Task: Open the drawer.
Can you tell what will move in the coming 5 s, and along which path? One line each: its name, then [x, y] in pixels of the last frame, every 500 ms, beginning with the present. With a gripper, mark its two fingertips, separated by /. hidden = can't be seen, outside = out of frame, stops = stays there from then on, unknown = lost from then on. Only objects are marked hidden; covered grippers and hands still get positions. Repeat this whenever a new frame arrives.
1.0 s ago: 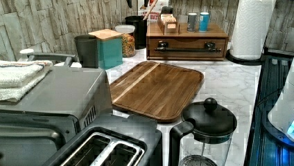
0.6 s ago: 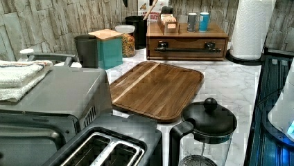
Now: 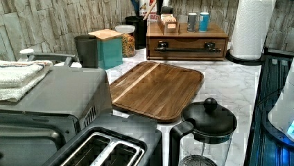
black robot gripper: [137, 16]/[158, 15] [153, 22]/[166, 19] [169, 28]/[174, 24] [181, 37]/[181, 31] [180, 47]/[178, 39] [182, 52]/[179, 42] [185, 51]/[183, 42] [182, 52]/[181, 43] [183, 57]/[183, 47] [186, 62]/[187, 52] [188, 65]/[188, 55]

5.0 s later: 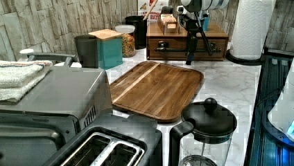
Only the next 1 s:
wooden drawer with black handle: [187, 43] [187, 45] [189, 49]

